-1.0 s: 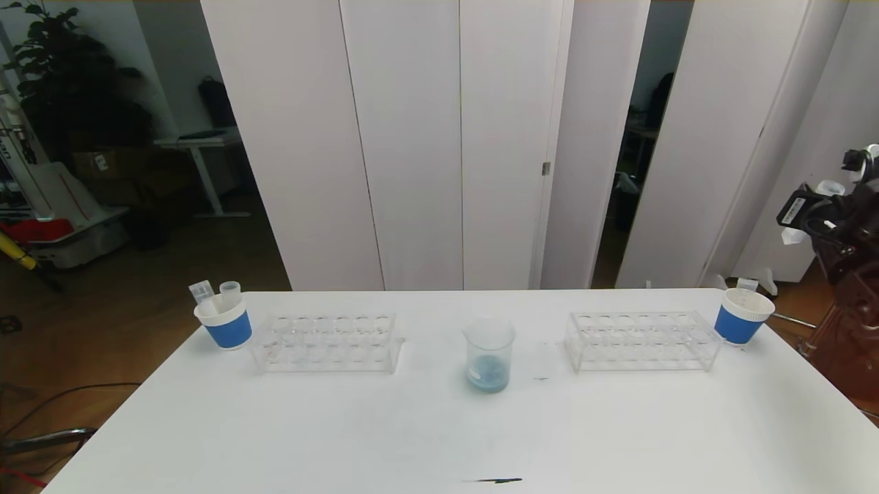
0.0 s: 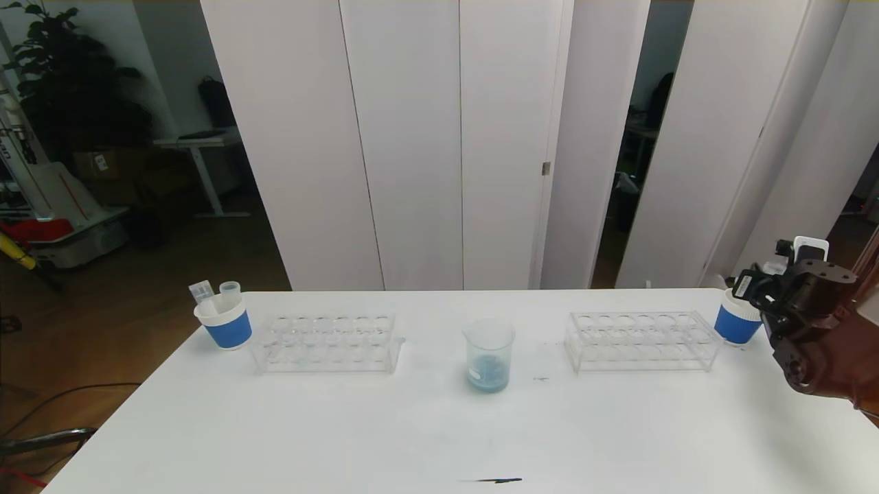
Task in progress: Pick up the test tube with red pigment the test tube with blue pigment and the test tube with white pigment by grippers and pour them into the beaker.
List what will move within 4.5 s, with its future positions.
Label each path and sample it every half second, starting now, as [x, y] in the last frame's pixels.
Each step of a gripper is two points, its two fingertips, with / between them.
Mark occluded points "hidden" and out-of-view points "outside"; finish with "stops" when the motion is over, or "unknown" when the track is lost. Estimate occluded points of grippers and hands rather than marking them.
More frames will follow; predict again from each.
clear test tube with white label: [760, 291] [754, 298] [749, 303] [743, 309] [739, 310] stops
right gripper: [744, 277]/[769, 281] [740, 283]/[763, 287] [733, 278]/[770, 286] [733, 262]/[785, 278] [754, 225]/[810, 242] [828, 158]/[878, 178] outside outside outside outside

